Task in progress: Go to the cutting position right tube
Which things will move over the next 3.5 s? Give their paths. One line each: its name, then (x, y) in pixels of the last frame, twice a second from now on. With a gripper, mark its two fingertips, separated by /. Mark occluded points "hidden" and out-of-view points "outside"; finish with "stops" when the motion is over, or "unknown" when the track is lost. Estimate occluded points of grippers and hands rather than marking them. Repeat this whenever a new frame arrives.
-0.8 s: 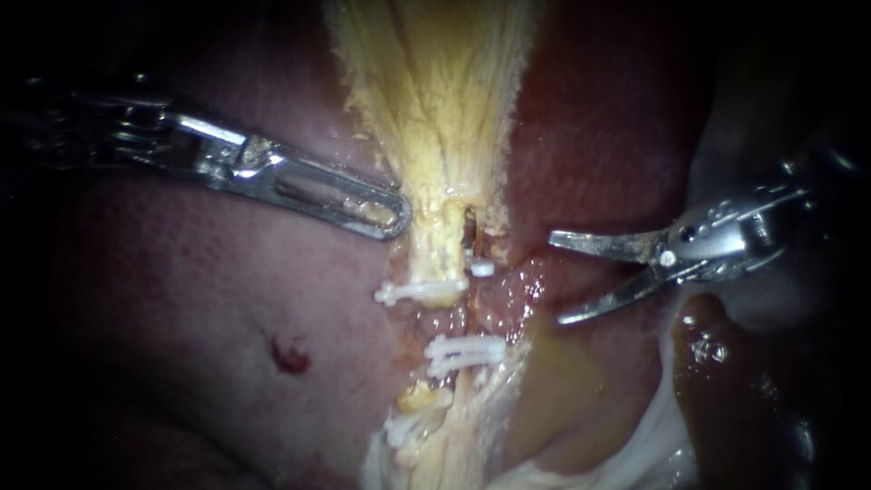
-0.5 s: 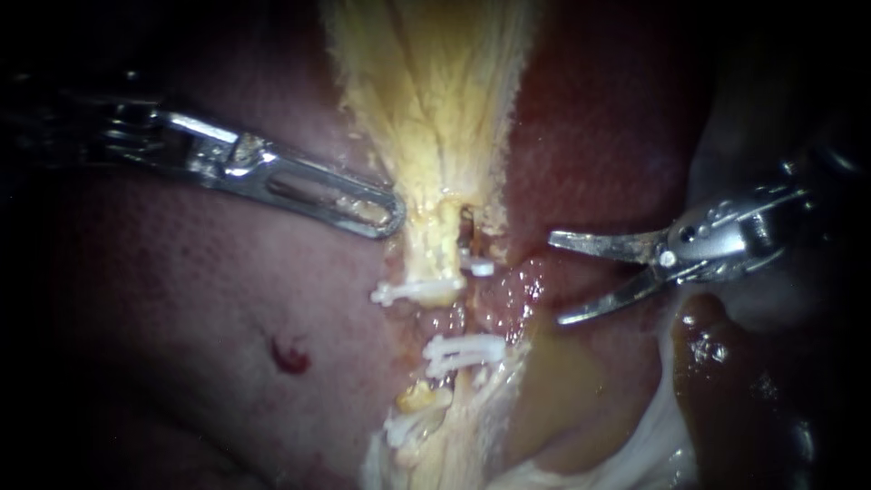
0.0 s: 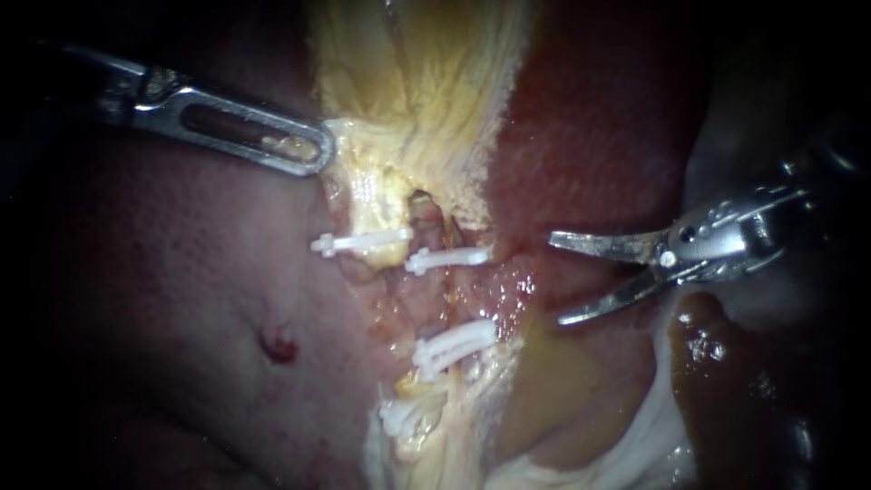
left gripper: (332, 148)/(328, 158) (338, 155)/(333, 165) (341, 160)/(337, 169) (344, 164)/(340, 173) (347, 163)/(342, 172) stops
right gripper: (550, 238)/(559, 321) (501, 269)/(499, 346) (462, 278)/(467, 350) (423, 287)/(435, 354) (398, 302)/(417, 368) (376, 318)/(402, 385) (365, 327)/(392, 397) (357, 335)/(384, 408)

